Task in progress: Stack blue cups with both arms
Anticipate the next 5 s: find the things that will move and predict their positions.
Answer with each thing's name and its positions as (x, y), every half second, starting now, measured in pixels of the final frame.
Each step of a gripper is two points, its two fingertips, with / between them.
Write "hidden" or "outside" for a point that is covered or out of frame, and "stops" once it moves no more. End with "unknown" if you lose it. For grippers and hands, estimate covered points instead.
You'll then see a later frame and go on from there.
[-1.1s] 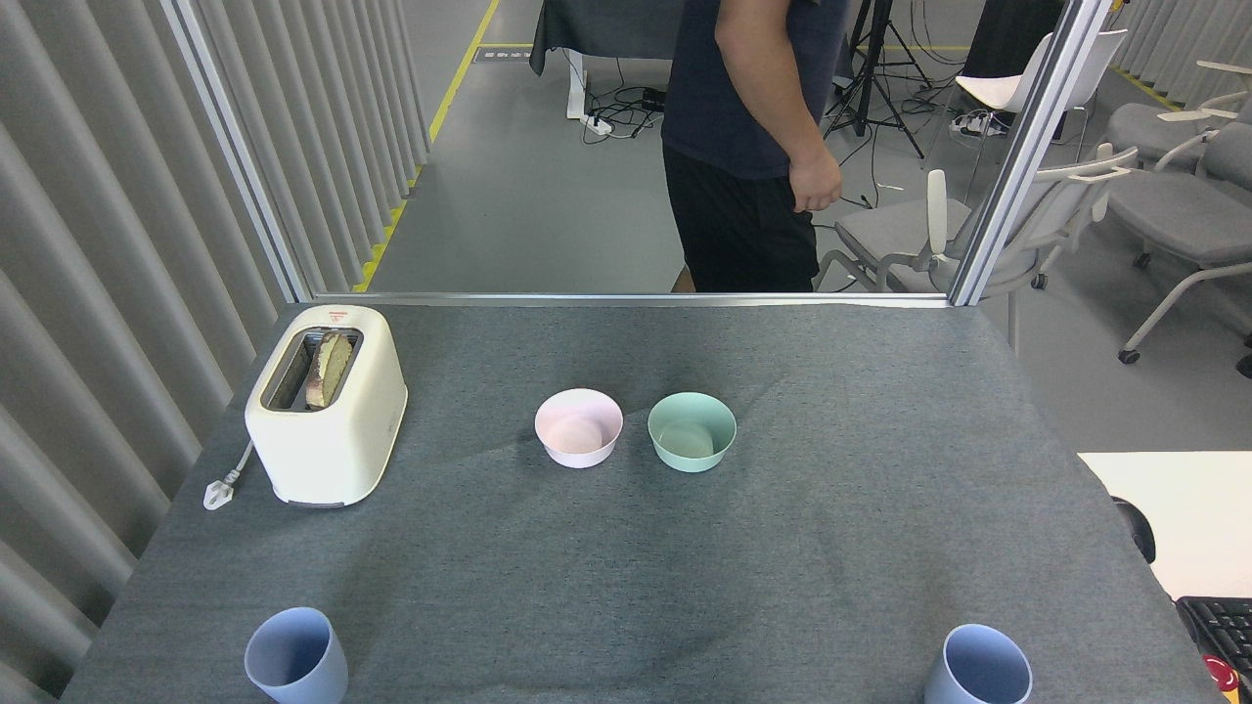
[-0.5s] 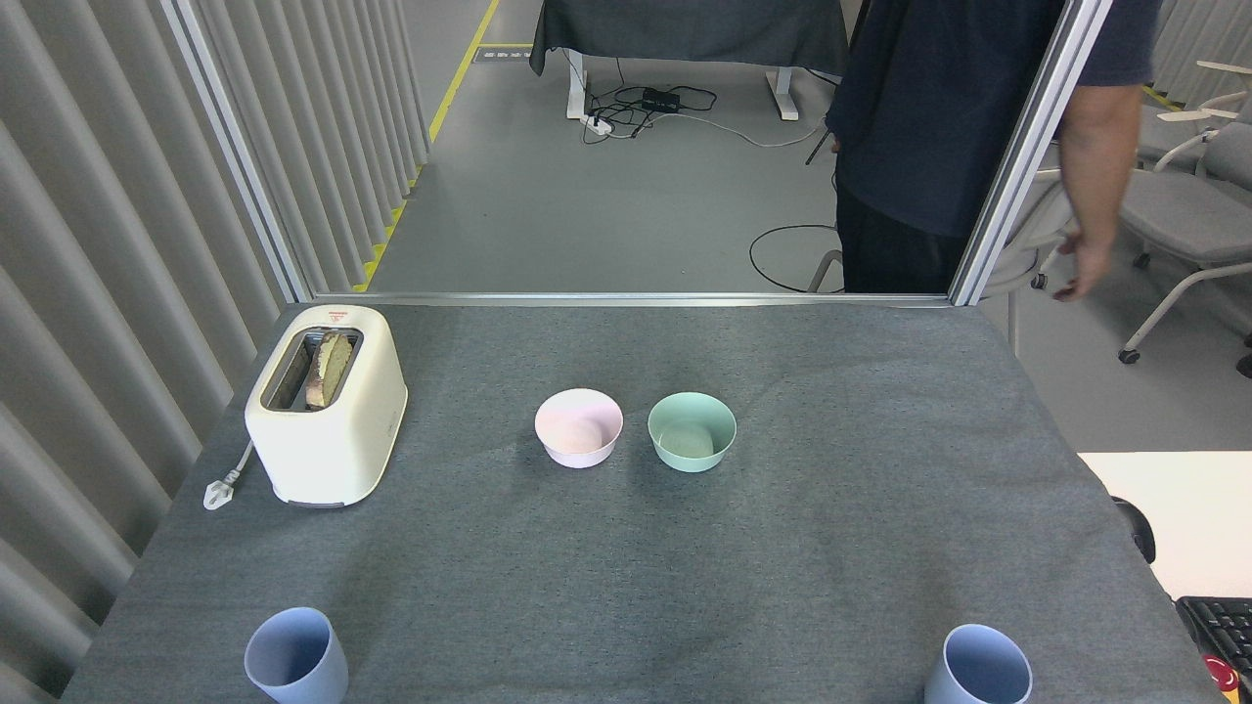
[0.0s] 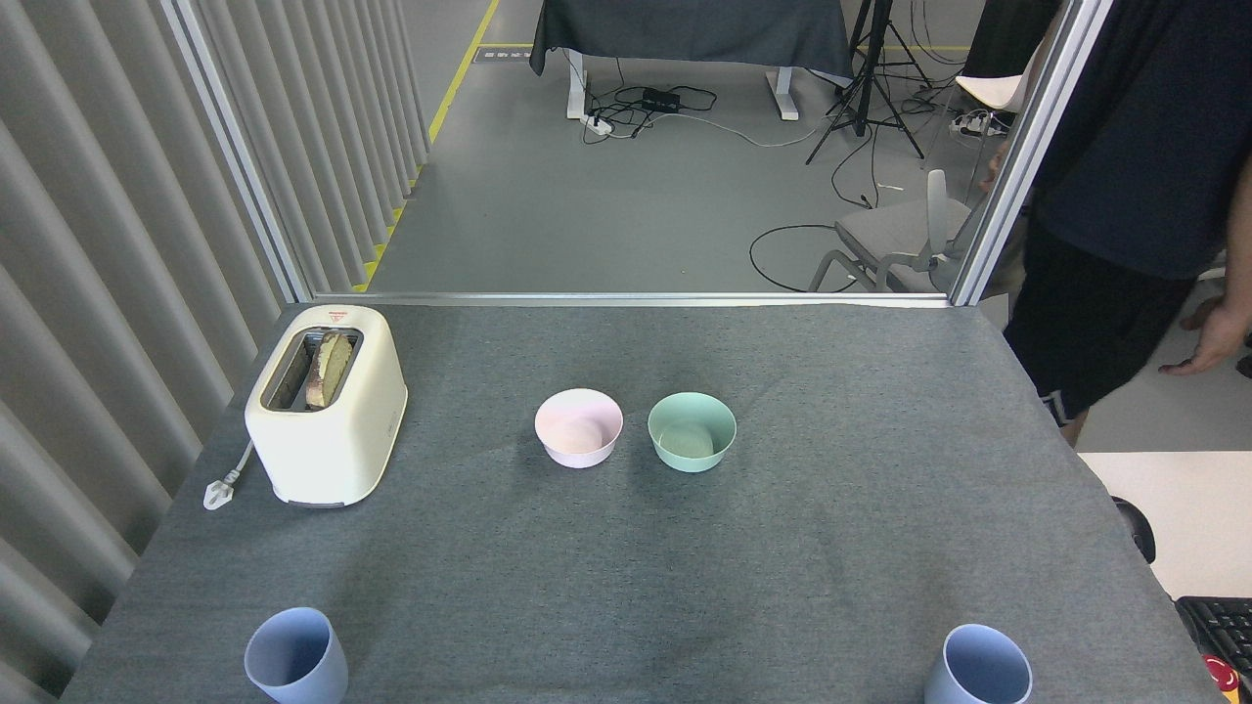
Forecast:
blue cup: (299, 661) (299, 661) (299, 661) (338, 651) (464, 629) (547, 620) (581, 618) stops
robot's left gripper: outside outside/(344, 699) (271, 669)/(358, 665) (299, 638)/(352, 636) (482, 616)/(529, 631) (586, 589)/(631, 610) (570, 600)/(642, 633) (533, 653)/(607, 687) outside outside outside

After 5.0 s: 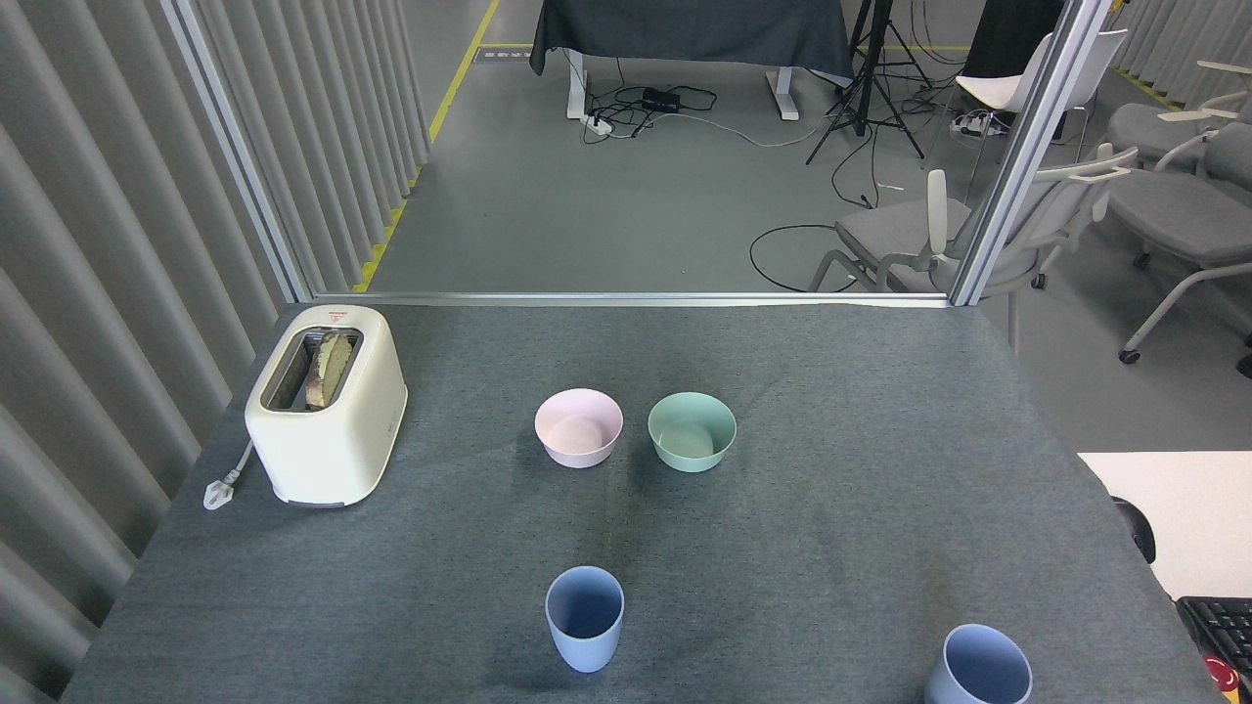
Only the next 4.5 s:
blue cup: (976, 677) (976, 677) (976, 677) (982, 661) (804, 515) (611, 516) (582, 545) (584, 571) (582, 591) (585, 596)
robot's right gripper: outside outside/(926, 694) (1015, 663)/(928, 651) (998, 638)/(940, 632) (773, 448)/(717, 456) (613, 485)/(554, 506) (599, 512)/(541, 536) (603, 540)/(542, 565) (612, 552)/(528, 587) (705, 464)/(613, 485)

